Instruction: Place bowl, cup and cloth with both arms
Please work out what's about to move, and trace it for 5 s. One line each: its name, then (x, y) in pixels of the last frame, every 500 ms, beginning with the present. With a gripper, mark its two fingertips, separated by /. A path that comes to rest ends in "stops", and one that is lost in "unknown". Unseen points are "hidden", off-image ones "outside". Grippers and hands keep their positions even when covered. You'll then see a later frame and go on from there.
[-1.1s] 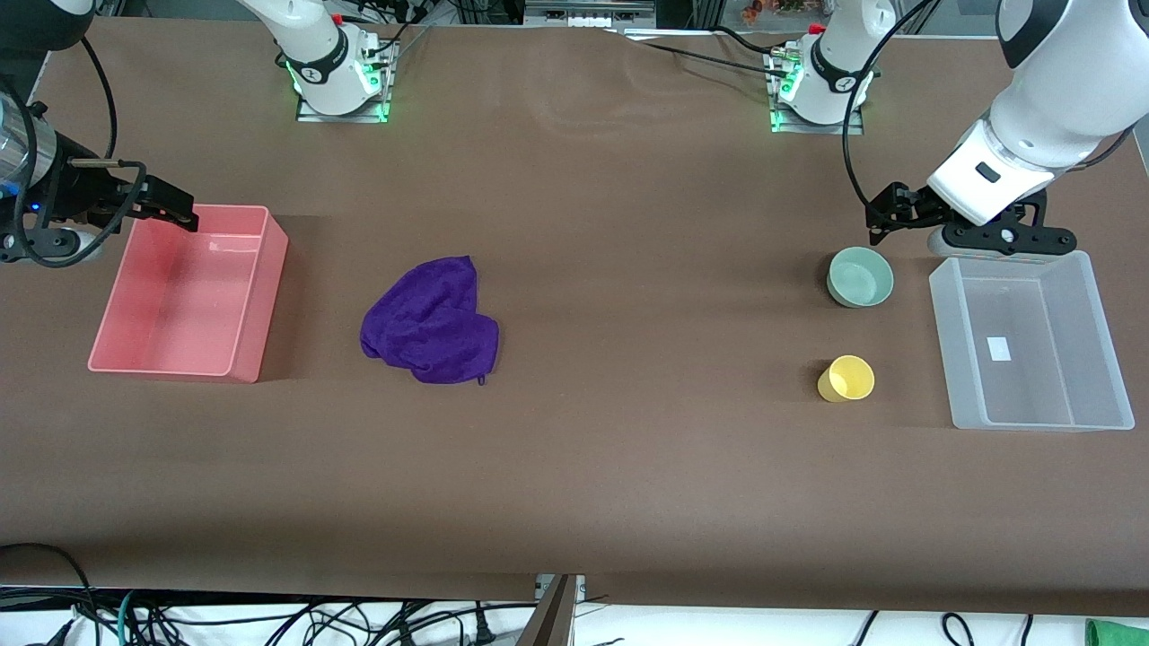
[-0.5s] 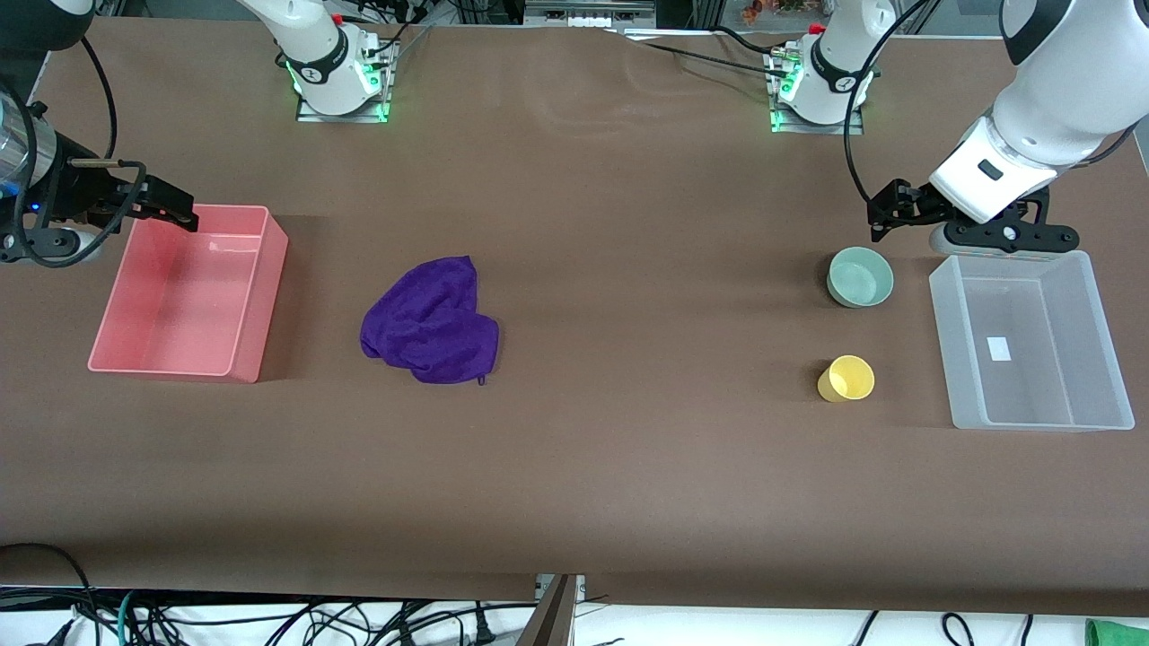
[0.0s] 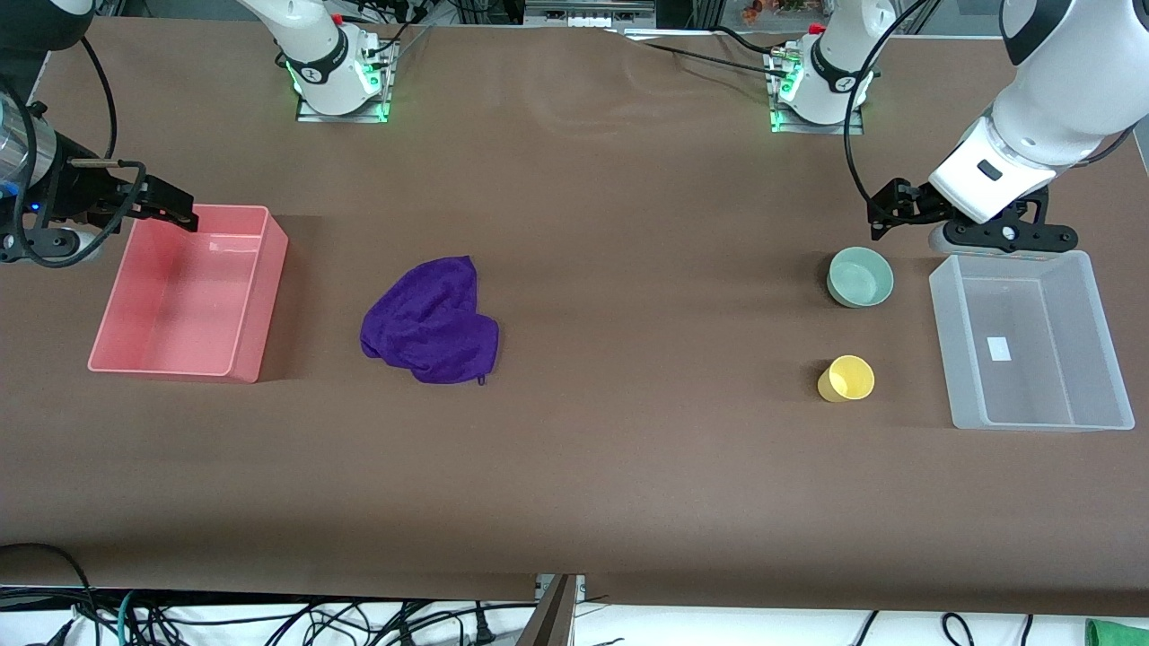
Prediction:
purple cloth: (431, 323) (431, 323) (431, 323) (431, 323) (431, 323) (431, 323) (437, 323) (357, 303) (261, 279) (165, 255) (177, 263)
green bowl: (860, 276) (860, 276) (860, 276) (860, 276) (860, 276) (860, 276) (860, 276) (908, 287) (965, 300) (1022, 313) (1020, 318)
robot's left gripper: (876, 234)/(945, 239) (878, 233)/(946, 238) (879, 227)/(945, 231) (895, 249)/(956, 267) (885, 272)/(923, 310) (854, 289)/(875, 330) (858, 296)/(866, 320) (873, 312)/(873, 313) (1004, 316)/(1005, 318) (1051, 339)/(1052, 341) (1041, 349)/(1053, 371)
robot's right gripper: (122, 226)/(192, 224) (128, 226)/(197, 224) (138, 241)/(207, 239) (233, 281)/(294, 276) (318, 315)/(369, 314) (367, 328)/(412, 329) (398, 339)/(418, 338) (349, 328)/(352, 328) (166, 268)/(170, 267) (119, 242)/(122, 241) (114, 246)/(142, 242)

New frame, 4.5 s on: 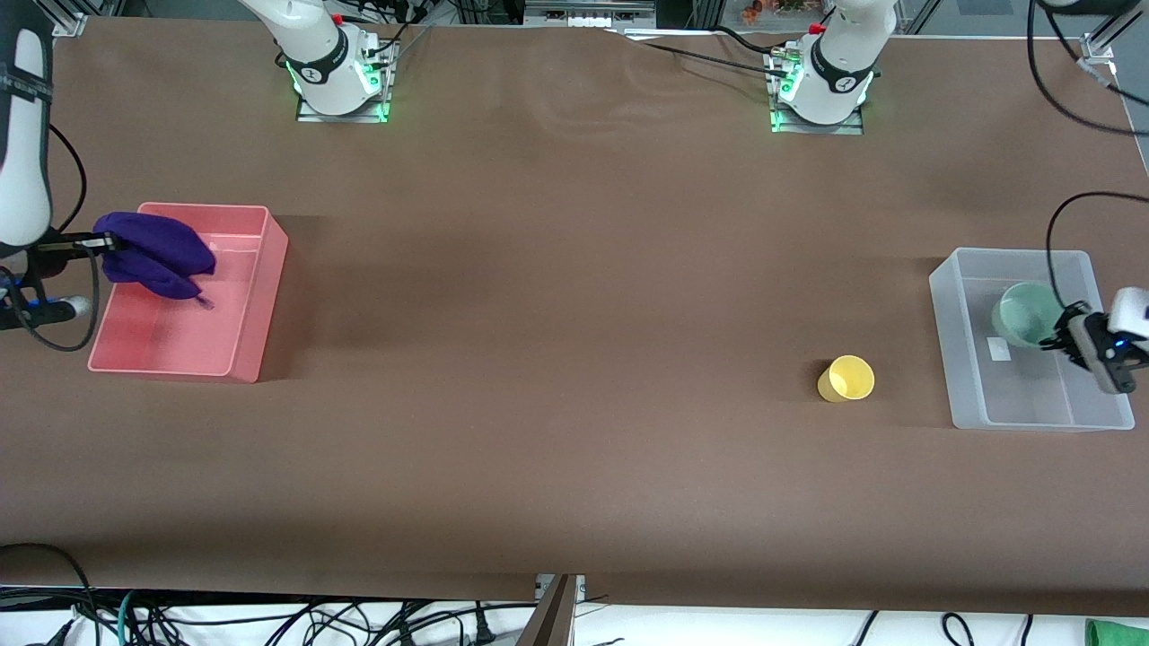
purple cloth: (156, 253) (179, 264) (202, 275) (217, 282) stops
green bowl: (1027, 314) (1019, 319) (1012, 324) stops
yellow cup: (846, 379) (846, 379) (846, 379) (859, 373) (896, 359) (932, 344) (985, 335) (1034, 335) (1019, 329) stops
robot's left gripper: (1046, 343)/(1046, 345) (1045, 347)/(1060, 372) (986, 338)/(1025, 375) (871, 367)/(911, 386) (852, 375)/(868, 381) (875, 375)/(876, 375) (1053, 329)/(1055, 330) (1054, 347)/(1056, 348) (1041, 337)/(1067, 357) (1008, 345)/(1056, 382) (940, 333)/(1004, 358)
robot's right gripper: (122, 241)/(126, 241) (110, 249)/(142, 244) (130, 264)/(192, 252) (97, 258)/(171, 244) (113, 253)/(187, 245) stops

